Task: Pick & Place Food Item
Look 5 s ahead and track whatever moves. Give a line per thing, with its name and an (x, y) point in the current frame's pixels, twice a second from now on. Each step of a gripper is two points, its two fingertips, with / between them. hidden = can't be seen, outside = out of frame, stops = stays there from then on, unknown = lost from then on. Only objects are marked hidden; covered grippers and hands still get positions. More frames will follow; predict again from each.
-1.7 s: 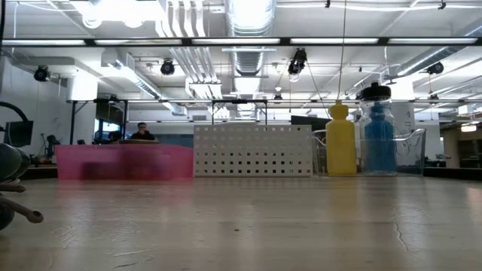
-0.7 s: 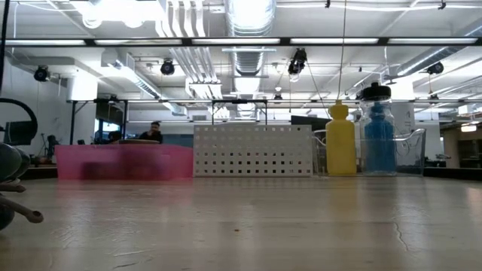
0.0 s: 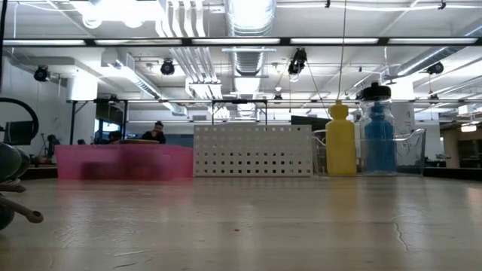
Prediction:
pink water bottle: hidden hidden hidden hidden hidden hidden hidden hidden hidden (105, 68) (158, 73)

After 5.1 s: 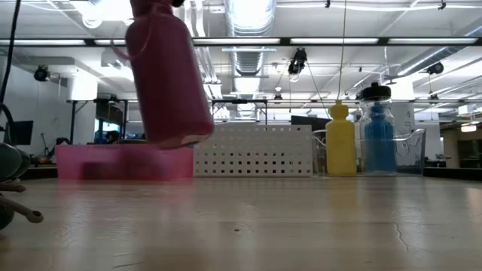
pink water bottle: (168, 75) (191, 108) (194, 111) (197, 111) (200, 109) (202, 108) (208, 111) (214, 115) stops
robot's left gripper: (149, 3)/outside (177, 37)/(167, 31) (183, 45)/(173, 40) (179, 39)/(168, 33) (184, 38)/(173, 30) (192, 40)/(174, 28) (195, 43)/(180, 35) outside outside outside outside

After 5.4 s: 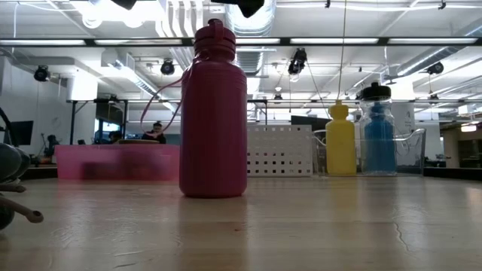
pink water bottle: (214, 115) (214, 115) (214, 115) (214, 115) (216, 108) (228, 80) (264, 52) (299, 48) (313, 75) (321, 89) (324, 80)
robot's right gripper: outside/(211, 0) (212, 1)/(205, 13) (202, 26)/(198, 34) (203, 30)/(201, 33) (205, 28)/(202, 31) outside/(212, 4) outside (296, 1)/(297, 3) (308, 34)/(310, 35) (314, 56)/(317, 57) (318, 43)/(321, 44)

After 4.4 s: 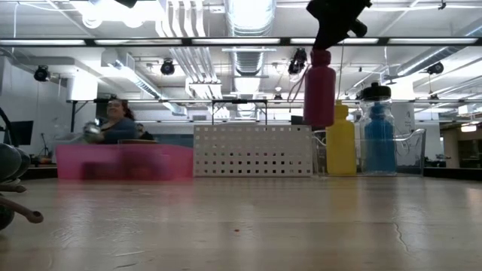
pink water bottle: (320, 90) (323, 81) (330, 81) (335, 92) (332, 106) (333, 124) (336, 136) stops
robot's right gripper: (313, 54)/(315, 54) (317, 45)/(319, 46) (326, 41)/(328, 42) (328, 51)/(330, 52) (323, 67)/(325, 68) (324, 84)/(326, 84) (326, 93)/(329, 93) (323, 92)/(329, 93) (322, 75)/(329, 77) (311, 36)/(313, 42) outside/(309, 0)

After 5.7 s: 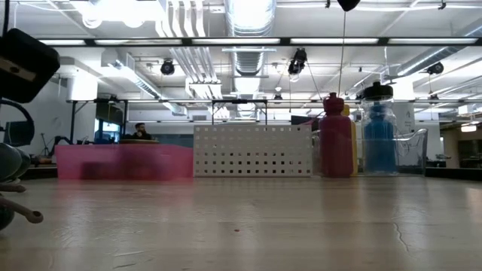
bunch of dark grapes: (8, 184) (34, 182) (61, 180) (77, 179) (82, 179) (106, 178) (146, 176) (212, 172) stops
robot's left gripper: outside outside (107, 149)/(104, 149) (141, 131)/(139, 131) outside outside (97, 190)/(94, 191) (171, 158)/(170, 159) (152, 82)/(150, 82) (108, 20)/(106, 20) (103, 29)/(101, 28)
robot's right gripper: outside outside outside outside (295, 12)/(295, 13) (286, 3)/(285, 4) outside/(283, 0) outside/(282, 1) (282, 3)/(281, 4) (263, 46)/(263, 46) (251, 58)/(250, 61)

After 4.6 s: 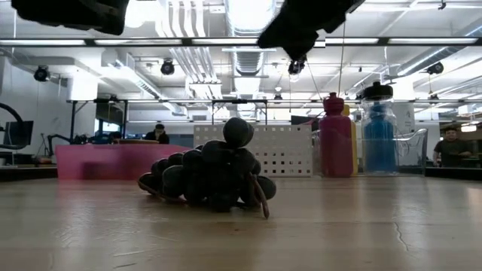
bunch of dark grapes: (212, 172) (212, 172) (210, 172) (208, 173) (206, 174) (207, 174) (208, 167) (212, 130) (227, 85) (241, 69) (249, 75)
robot's right gripper: (260, 48)/(260, 49) (253, 58)/(249, 63) (254, 30)/(239, 45) (241, 112)/(229, 116) (232, 164)/(223, 163) (222, 160)/(215, 160) (219, 156)/(218, 156) (222, 101)/(222, 101) (225, 38)/(225, 38) (242, 44)/(242, 44) (257, 62)/(257, 62)

